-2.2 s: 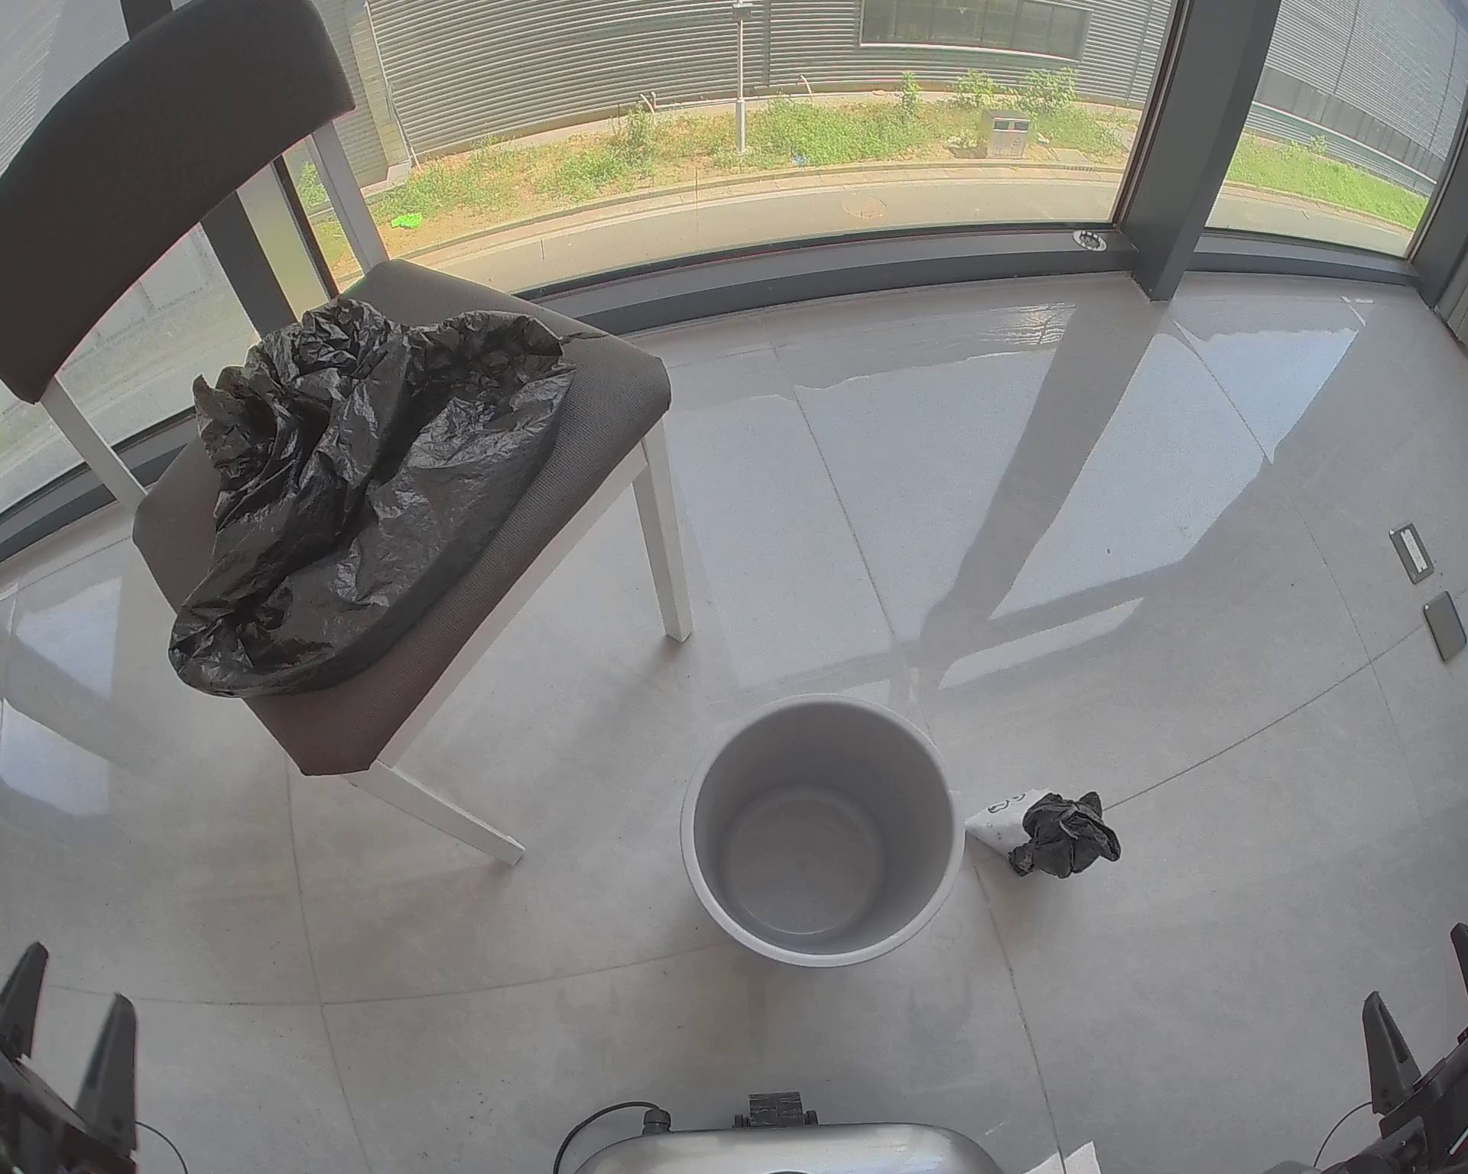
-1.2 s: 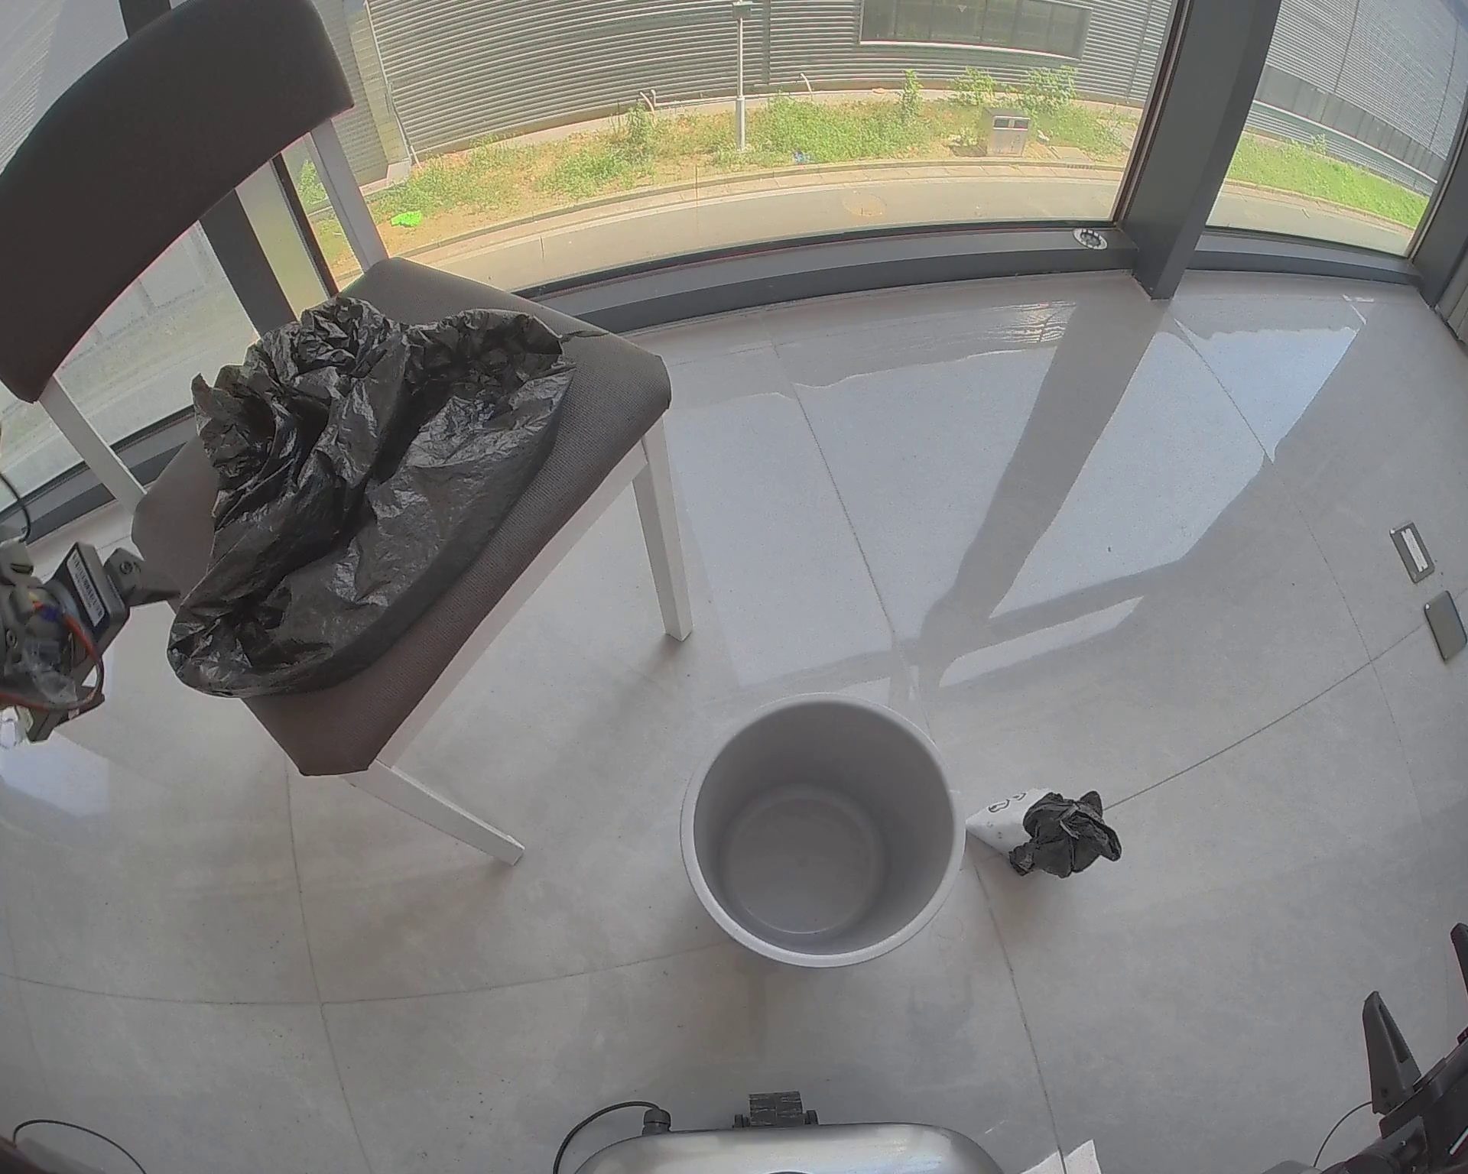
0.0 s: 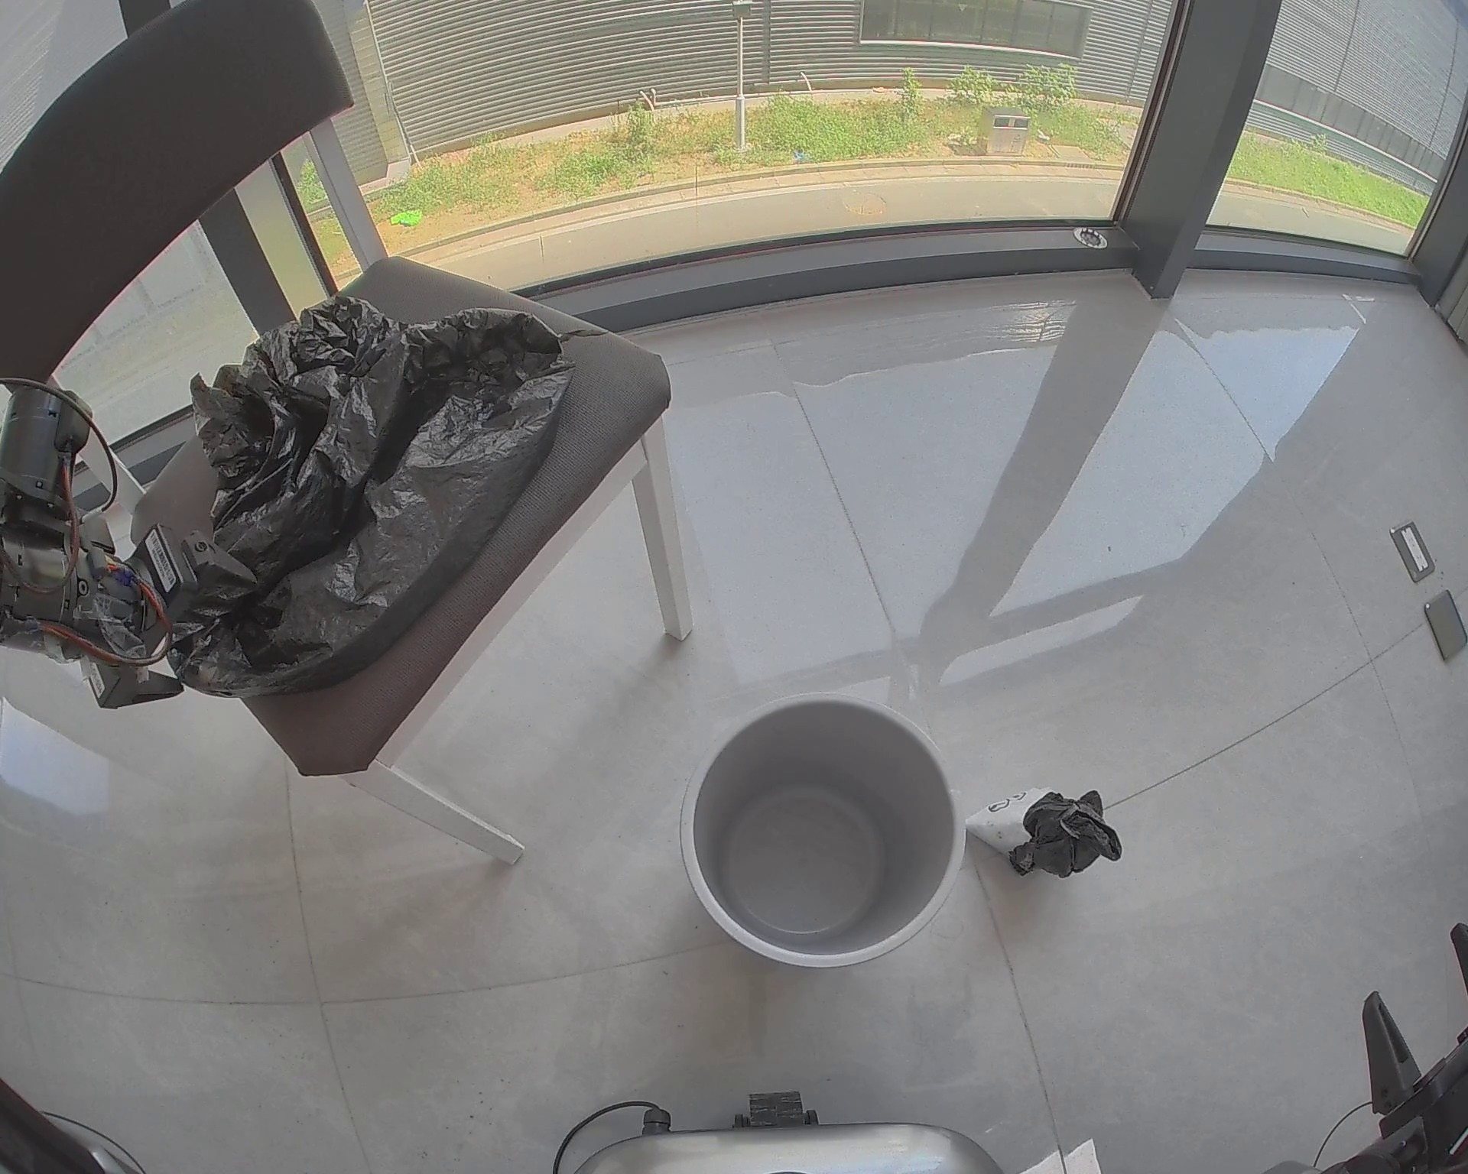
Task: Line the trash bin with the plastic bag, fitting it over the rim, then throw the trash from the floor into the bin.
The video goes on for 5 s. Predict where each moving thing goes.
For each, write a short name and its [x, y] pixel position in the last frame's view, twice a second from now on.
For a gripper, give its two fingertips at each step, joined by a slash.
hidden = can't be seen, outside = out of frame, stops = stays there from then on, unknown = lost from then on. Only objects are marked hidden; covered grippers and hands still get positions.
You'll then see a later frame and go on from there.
black plastic bag: [367, 493] [367, 493] [367, 493] [368, 491] [378, 516] [404, 577] [438, 608] [525, 557] [650, 474] [716, 454] [727, 417]
robot's left gripper: [174, 689]/[248, 597] [188, 706]/[262, 617] [193, 718]/[268, 631] [227, 674]/[230, 670] [219, 636]/[223, 634] [216, 603]/[222, 604] [230, 528]/[236, 527] [371, 346]/[379, 342] [574, 262]/[584, 258] [633, 219]/[644, 214] [659, 170]/[670, 164]
robot's right gripper: [1376, 987]/[1454, 928] [1376, 987]/[1454, 928] [1376, 987]/[1454, 928] [1376, 987]/[1454, 928] [1376, 987]/[1454, 928] [1368, 996]/[1453, 926] [1357, 1007]/[1444, 929] [1354, 990]/[1427, 902] [1250, 968]/[1321, 872] [1105, 852]/[1180, 772] [936, 770]/[1024, 700]

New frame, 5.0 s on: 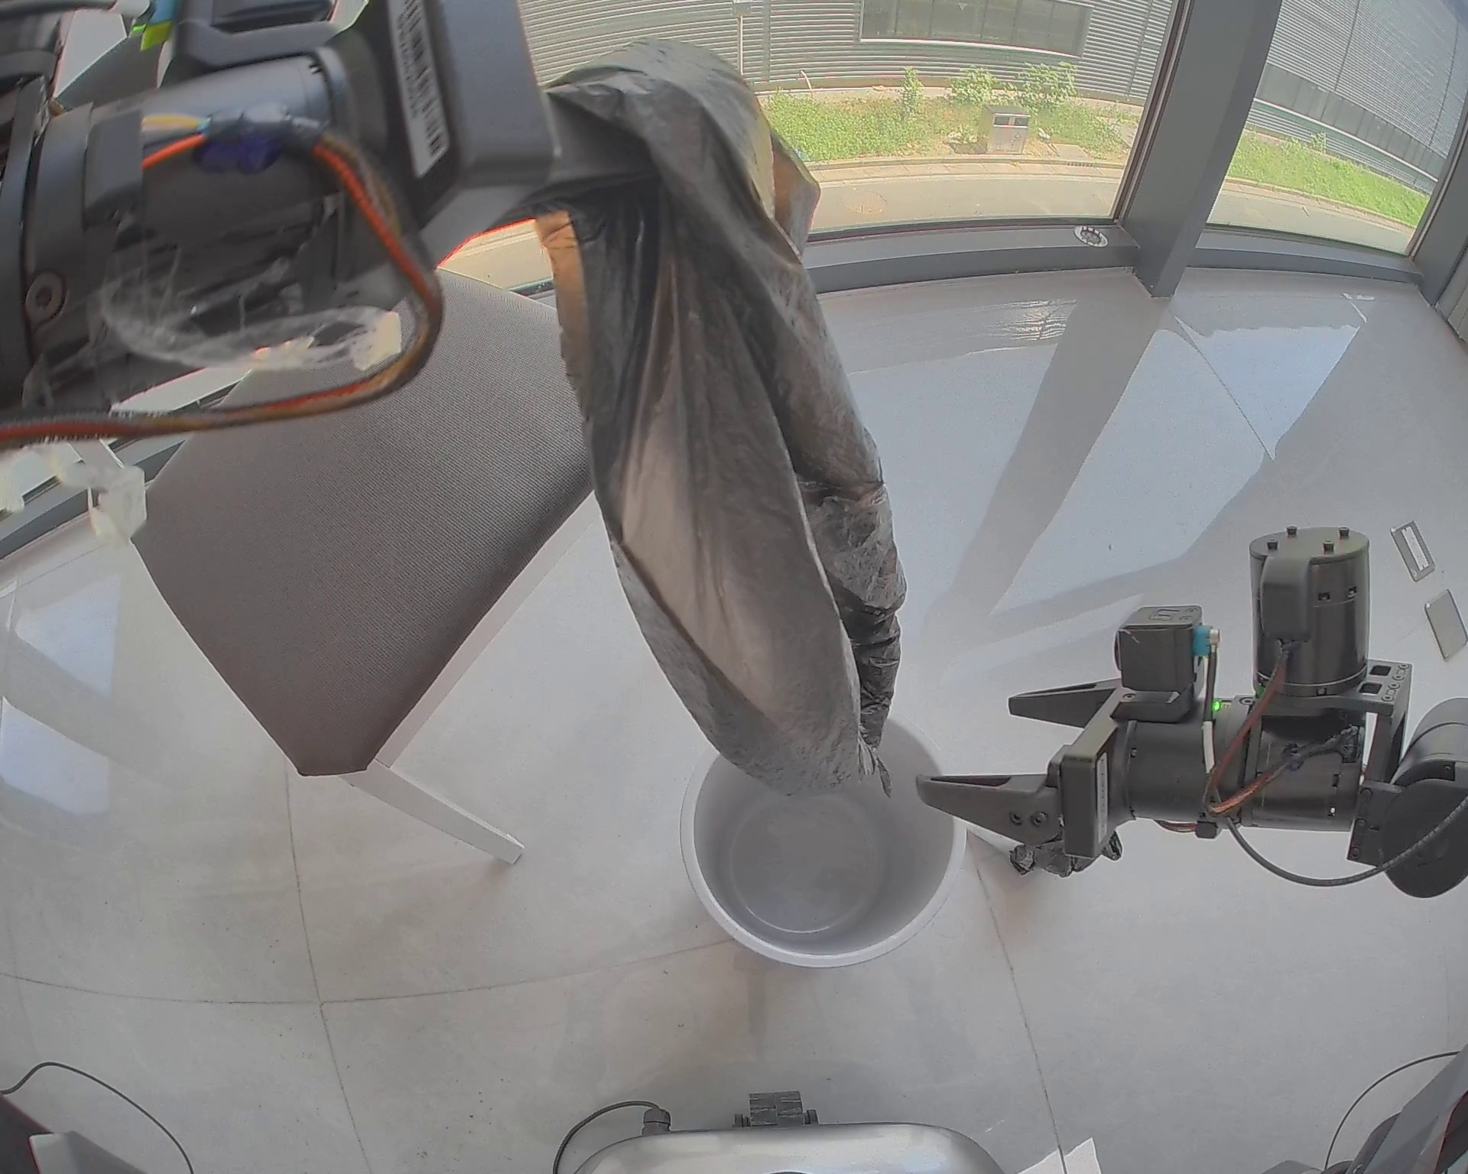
black plastic bag: [727, 417] [757, 413] [775, 378] [817, 413] [805, 413] [818, 488] [831, 766] [828, 929] [853, 936] [878, 907] [855, 857]
robot's left gripper: [659, 170]/[670, 164] [711, 157]/[724, 150] [755, 124]/[768, 117] [781, 140]/[794, 134] [797, 131]/[810, 124] [793, 141]/[806, 135] [722, 746]/[733, 747] [667, 960]/[677, 962] [735, 916]/[744, 917] [759, 855]/[766, 855] [695, 816]/[701, 815]
robot's right gripper: [936, 770]/[1024, 700] [859, 771]/[952, 699] [817, 733]/[919, 681] [822, 684]/[924, 644] [806, 755]/[907, 702] [863, 765]/[867, 763] [973, 965]/[977, 961] [985, 1059]/[988, 1055] [978, 1001]/[982, 997] [1011, 984]/[1015, 981] [957, 863]/[961, 860]

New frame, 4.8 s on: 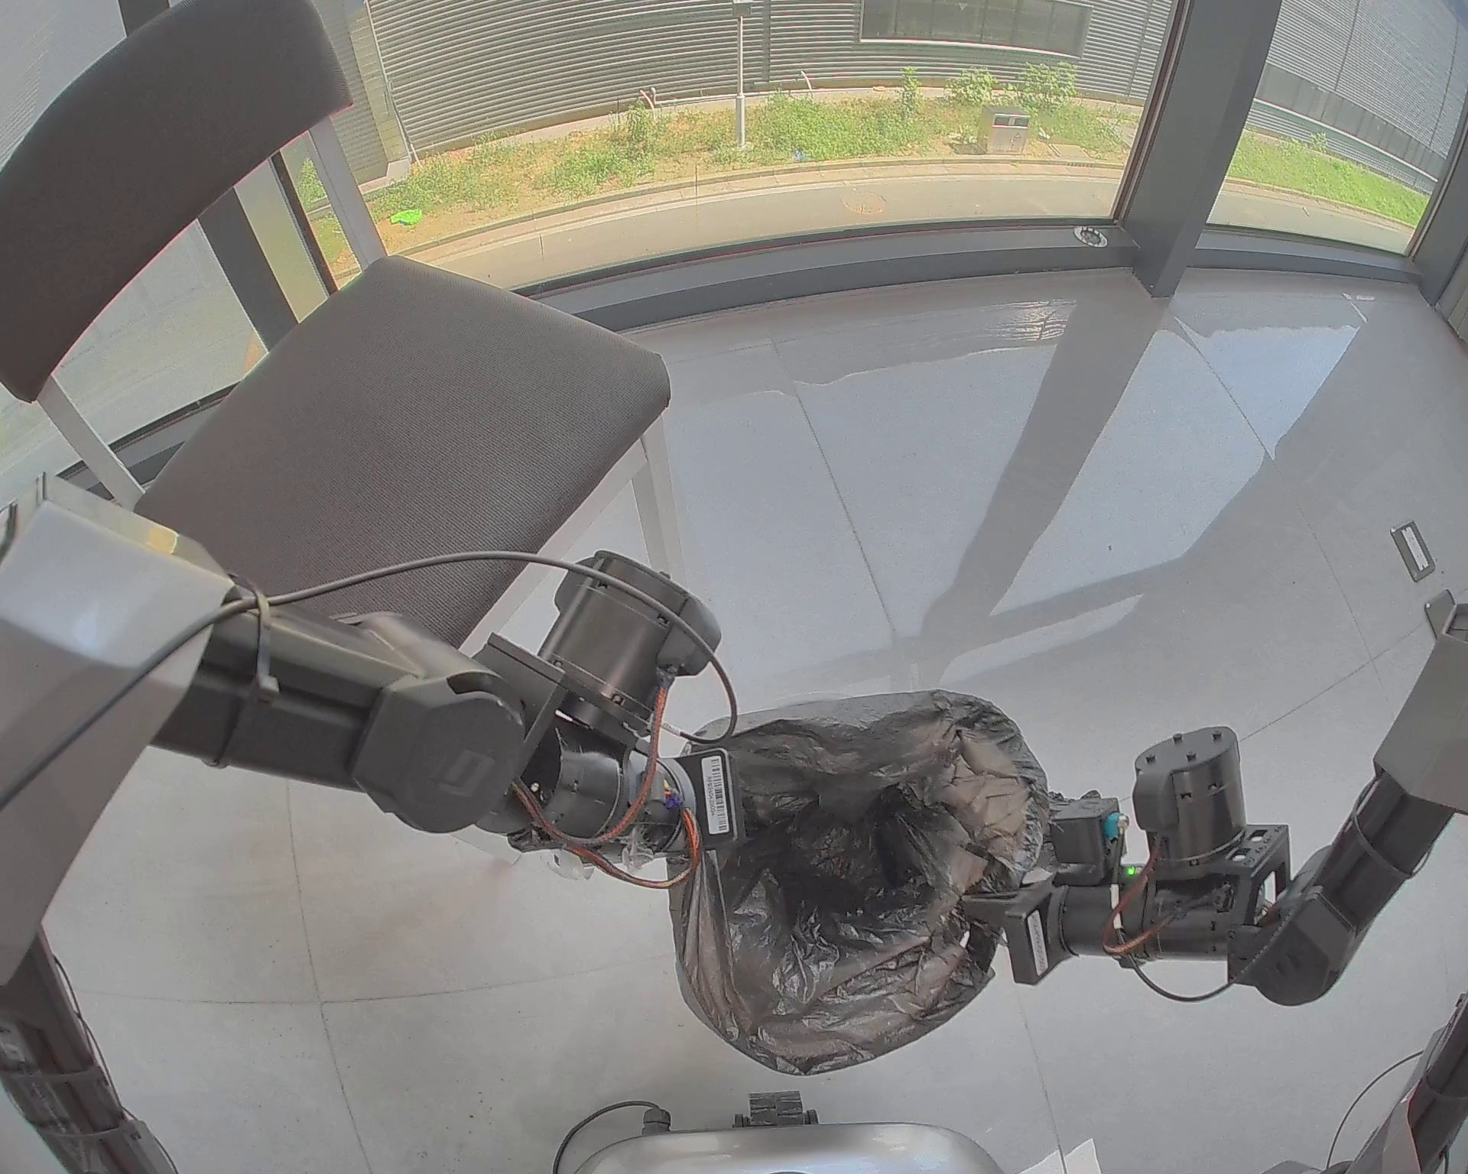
black plastic bag: [853, 871] [857, 834] [857, 807] [840, 817] [822, 827] stops
robot's left gripper: [700, 840]/[706, 840] [705, 795]/[710, 793] [687, 776]/[693, 774] [682, 779]/[688, 778] [649, 796]/[654, 795] [662, 766]/[667, 765] [726, 774]/[731, 772] [660, 778]/[665, 776] [611, 784]/[720, 736] [622, 801]/[755, 764] [604, 798]/[773, 821]
robot's right gripper: [977, 901]/[981, 898] [989, 825]/[993, 823] [999, 815]/[1003, 813] [948, 826]/[1020, 799] [982, 767]/[1067, 736] [933, 799]/[1021, 754] [934, 817]/[1023, 768] [918, 828]/[1008, 774] [895, 850]/[985, 789] [856, 919]/[946, 844] [1031, 908]/[1123, 847]

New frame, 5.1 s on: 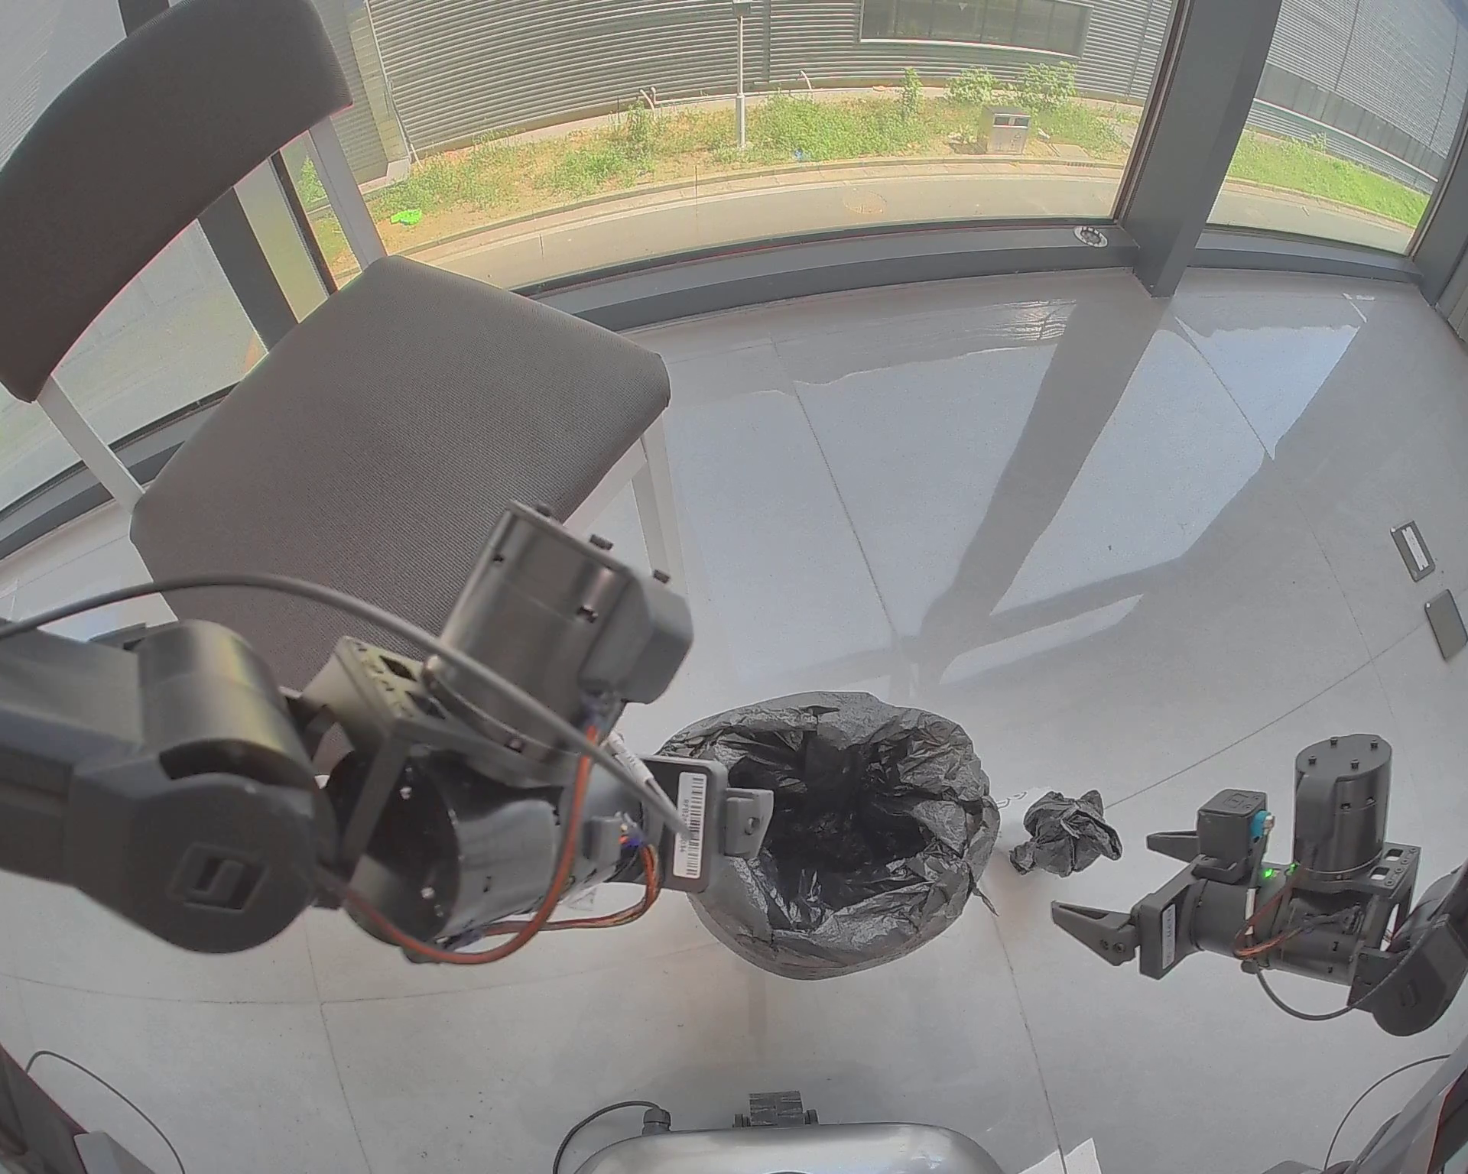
black and white trash bundle: [1046, 832] [1046, 832] [1046, 832] [1046, 832] [1046, 832] [1046, 832] [1046, 832] [1046, 832] [1046, 830] [1069, 835] [1103, 828]
robot's left gripper: [585, 794]/[758, 822] [504, 849]/[683, 902] [483, 817]/[665, 867] [343, 692]/[504, 729] [291, 668]/[440, 706] [289, 676]/[439, 708] [278, 674]/[431, 702] [277, 678]/[431, 708] [276, 675]/[430, 704] [271, 672]/[425, 700] [287, 682]/[446, 715]
robot's right gripper: [1058, 899]/[1150, 840] [1131, 892]/[1218, 847] [1111, 864]/[1197, 828] [1114, 885]/[1200, 848] [1120, 853]/[1204, 821] [1097, 851]/[1177, 827] [1061, 854]/[1135, 834] [1055, 825]/[1127, 808] [1091, 827]/[1094, 827] [1109, 843]/[1113, 842] [1160, 808]/[1164, 807]

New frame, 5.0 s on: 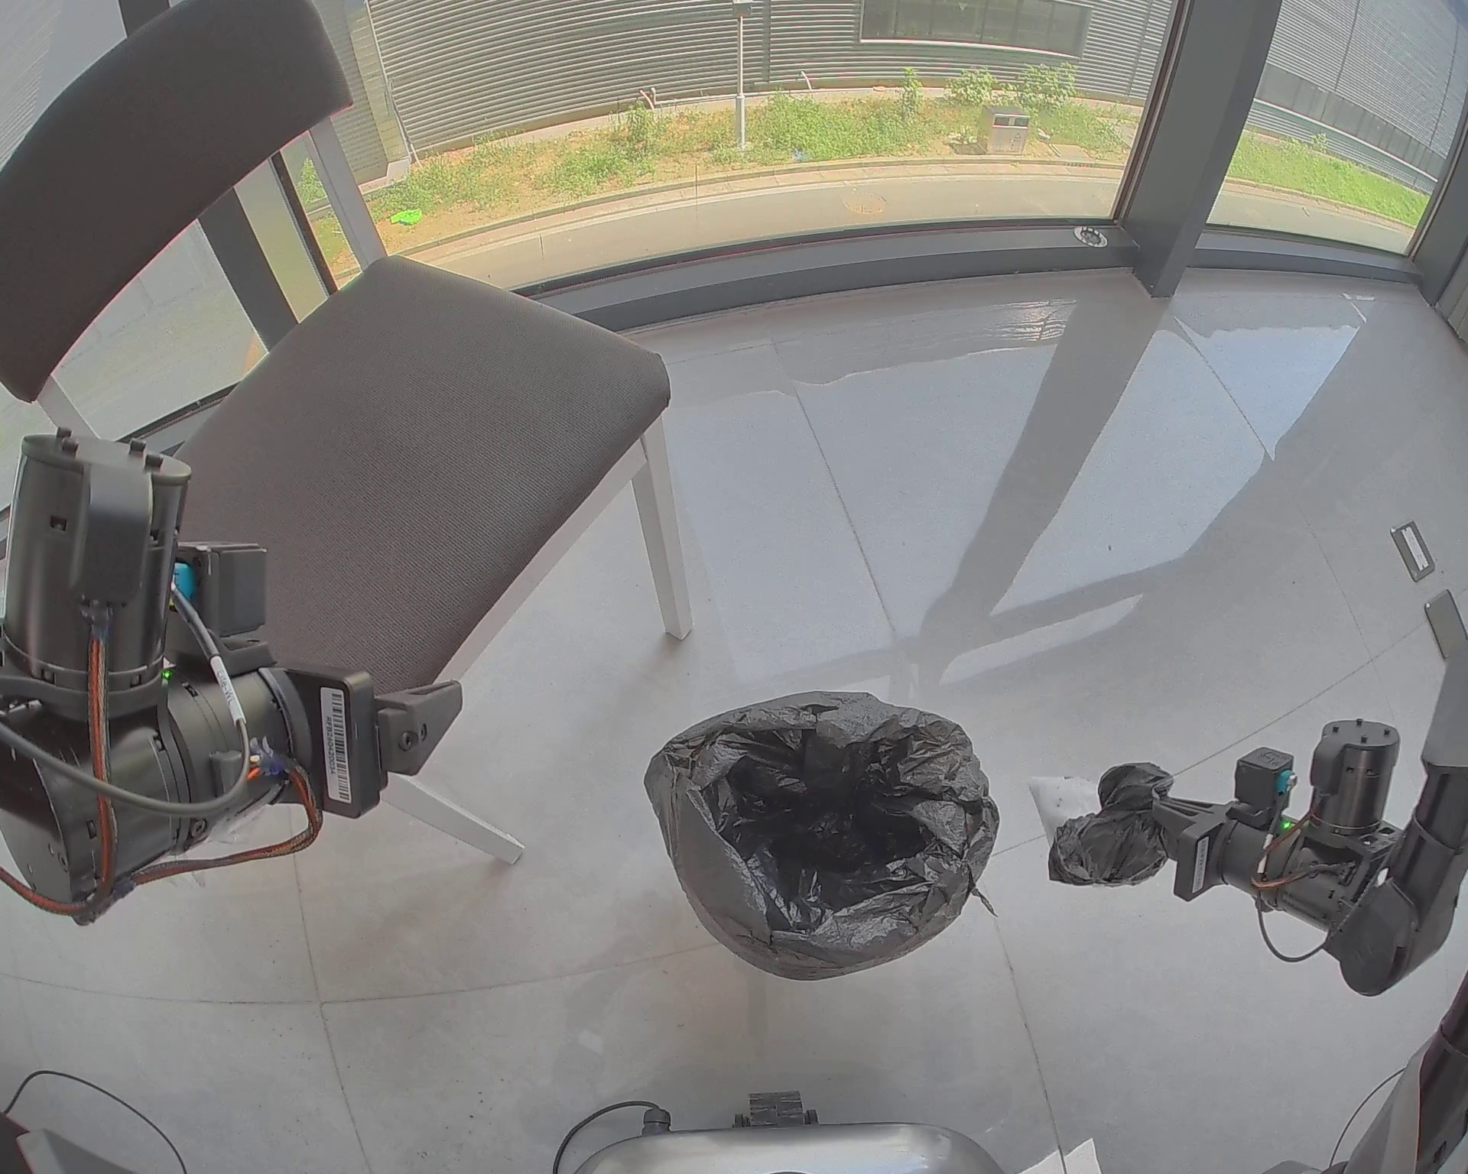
black and white trash bundle: [1103, 828] [1108, 782] [991, 869] [925, 851] [860, 833] [808, 819] stops
robot's left gripper: [287, 682]/[446, 715] [302, 712]/[468, 760] [326, 683]/[501, 724] [328, 729]/[505, 788] [316, 727]/[492, 785] [299, 713]/[475, 769] [211, 802]/[365, 915] [76, 769]/[191, 874] outside outside outside
robot's right gripper: [1160, 808]/[1164, 807] [1187, 763]/[1191, 759] [1076, 849]/[1080, 845] [928, 878]/[931, 873] [867, 867]/[941, 784] [915, 877]/[999, 782] [1125, 869]/[1208, 801] [1257, 839]/[1338, 775] [1425, 962]/outside [1410, 981]/outside [1397, 965]/outside

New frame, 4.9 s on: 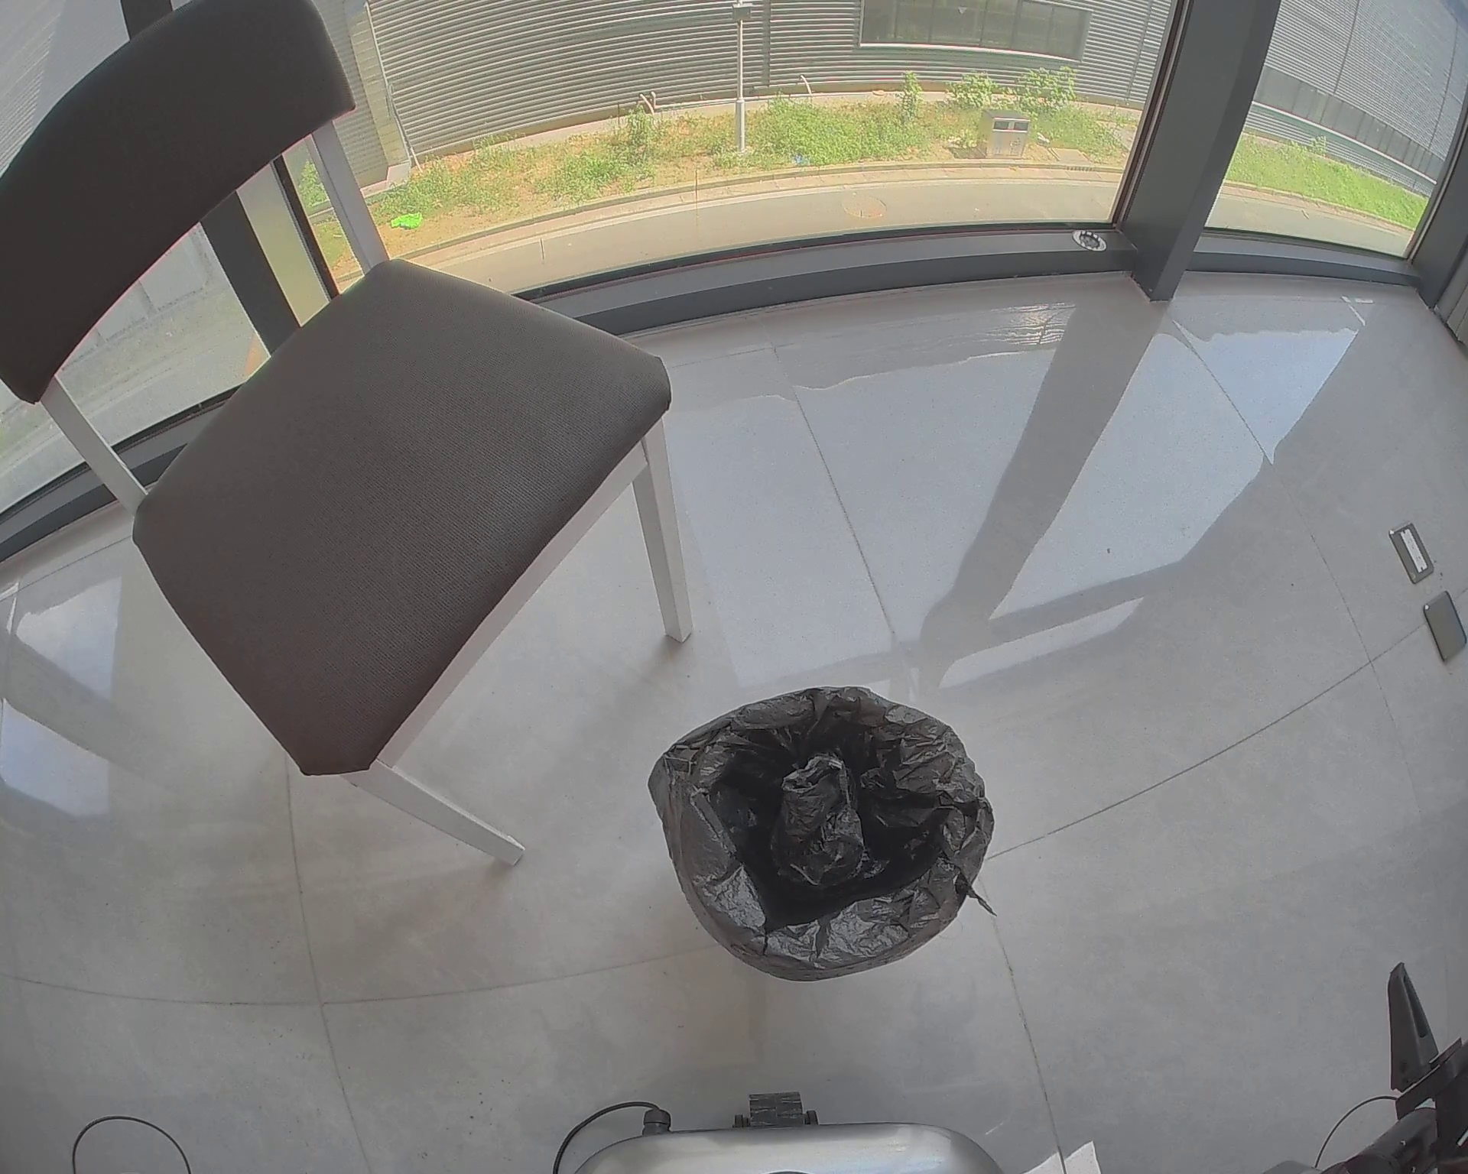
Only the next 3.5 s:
robot's left gripper: outside outside outside [50, 983]/[149, 1023] [76, 993]/[181, 1044] stops
robot's right gripper: [1403, 959]/outside [1387, 976]/outside [1380, 984]/[1464, 916] [1387, 976]/outside [1373, 995]/[1460, 912] [1391, 971]/outside [1357, 1000]/[1439, 932] [1369, 983]/[1449, 931]

